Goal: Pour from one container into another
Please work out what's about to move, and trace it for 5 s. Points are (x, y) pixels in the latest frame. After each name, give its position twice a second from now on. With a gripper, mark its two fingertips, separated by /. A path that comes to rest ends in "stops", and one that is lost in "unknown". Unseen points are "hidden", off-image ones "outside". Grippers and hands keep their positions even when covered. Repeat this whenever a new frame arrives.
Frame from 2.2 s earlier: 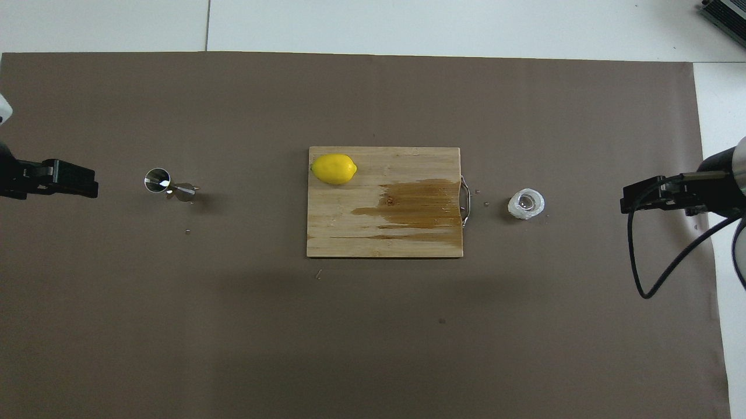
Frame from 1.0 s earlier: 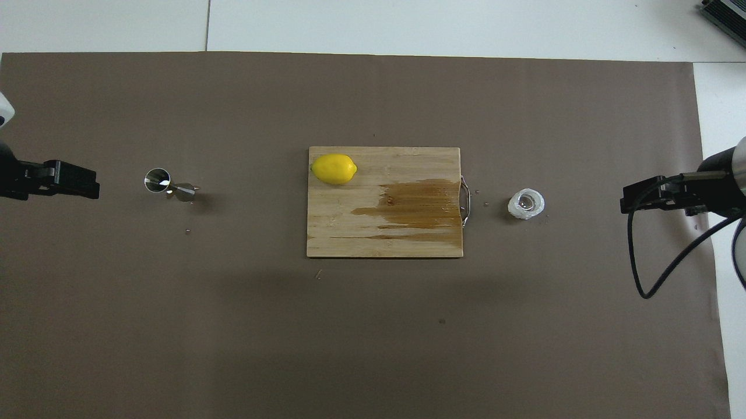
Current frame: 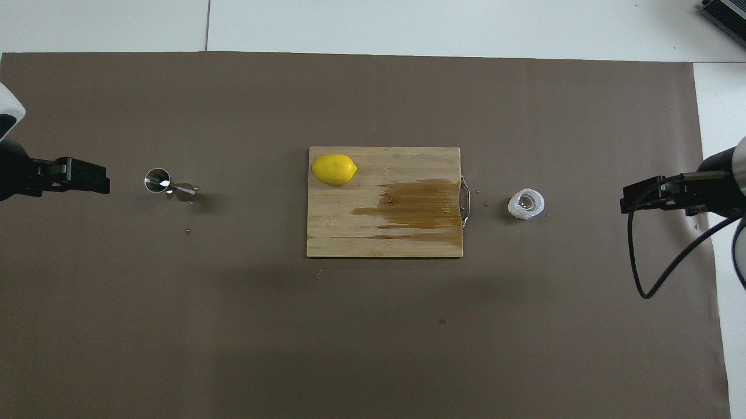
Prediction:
robot's left gripper: (102, 186)/(37, 189) (127, 186)/(75, 202) (142, 192)/(107, 224) (153, 175)/(127, 217) (158, 177)/(136, 221) (156, 165)/(137, 210) (159, 162)/(142, 206) (161, 168)/(143, 210) (163, 163)/(147, 206) stops

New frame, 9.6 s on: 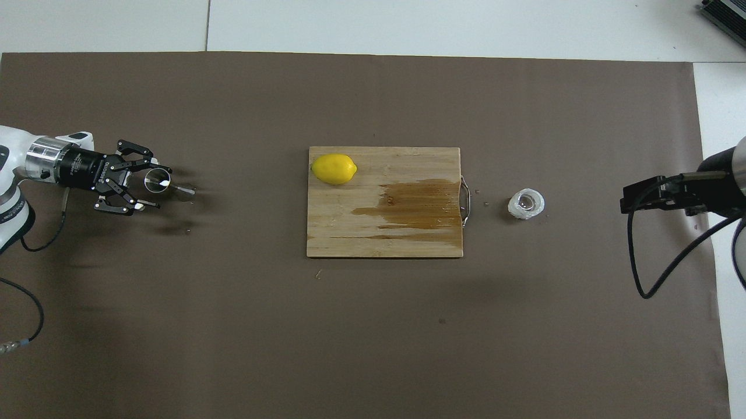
steel jigger: (169, 185) (168, 186) (166, 187) (162, 187) (159, 184) (158, 181) (159, 179) (165, 176) (196, 166) (244, 157) (275, 153)
robot's left gripper: (167, 171)/(156, 204) (168, 172)/(158, 203) (168, 177)/(161, 199) (168, 181)/(164, 195) (168, 182)/(164, 193) (169, 182)/(166, 191) (170, 180)/(167, 190) (175, 177)/(172, 187) (203, 167)/(200, 178) (252, 156)/(250, 166) (293, 154)/(291, 164)

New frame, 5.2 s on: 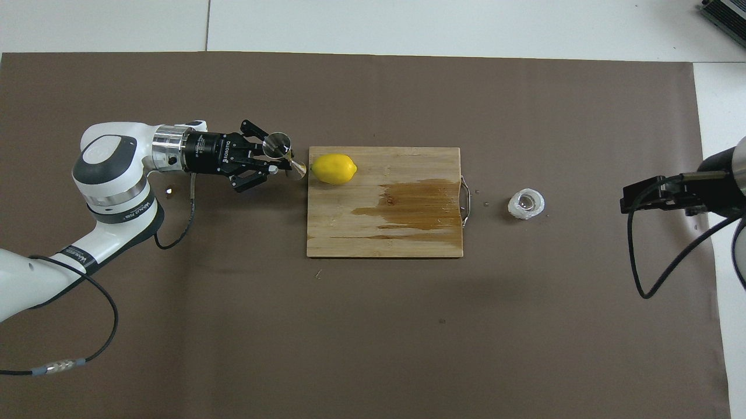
steel jigger: (282, 152) (319, 162) (393, 187) (413, 203) (417, 209) (414, 205) (408, 200) stops
robot's left gripper: (305, 157)/(304, 167) (354, 167)/(355, 177) (399, 183)/(401, 194) (414, 205)/(417, 215) (414, 207)/(418, 217) (409, 202)/(414, 211) (406, 200)/(411, 208) (404, 199)/(409, 207) stops

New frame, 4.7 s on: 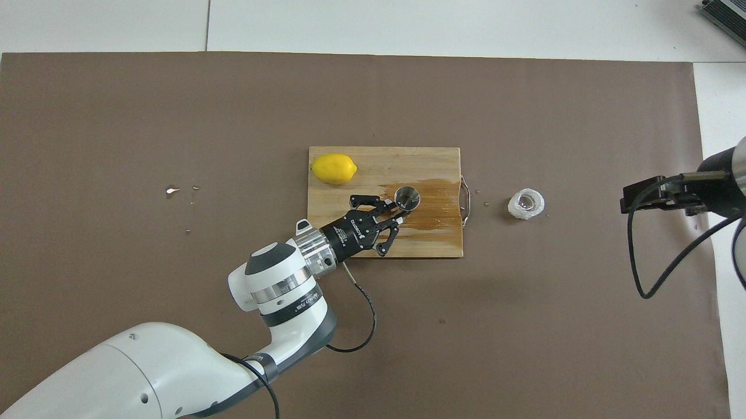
robot's left gripper: (402, 200)/(407, 208) (400, 197)/(408, 211) (387, 188)/(408, 223) (383, 182)/(403, 219) (382, 173)/(403, 211) (382, 166)/(403, 206) (402, 174)/(422, 217) (398, 163)/(418, 208) (362, 136)/(378, 184) (325, 134)/(328, 183) (300, 138)/(290, 182)

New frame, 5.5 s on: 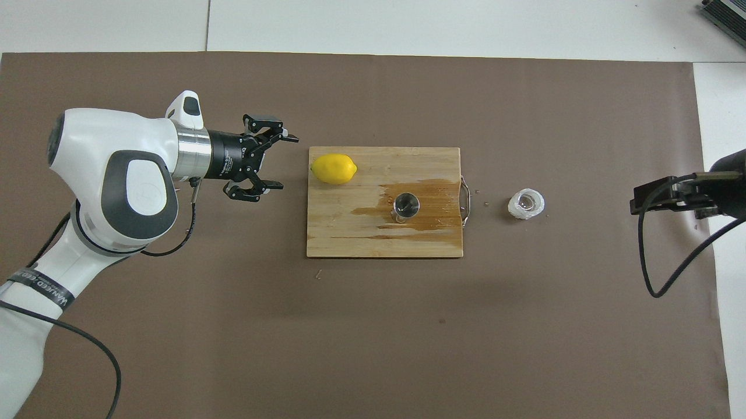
small clear glass: (526, 204) (526, 204) (526, 204) (526, 204) (526, 204) (525, 204) (523, 201) (516, 190) (487, 185) (456, 188) (439, 191)
robot's left gripper: (287, 143)/(263, 180) (270, 152)/(233, 181) (232, 172)/(184, 196) (146, 182)/(92, 198) (96, 189)/(34, 199) (83, 199)/(17, 208) (101, 183)/(39, 190) (114, 185)/(51, 191) (109, 184)/(46, 190) stops
robot's right gripper: (707, 218)/(646, 220) (715, 186)/(671, 219) (658, 176)/(644, 220) (577, 172)/(575, 213) (532, 184)/(533, 222) (515, 186)/(516, 223) (512, 190)/(512, 211) (508, 180)/(507, 201) (481, 177)/(474, 199) (461, 181)/(453, 203) (445, 186)/(437, 209)

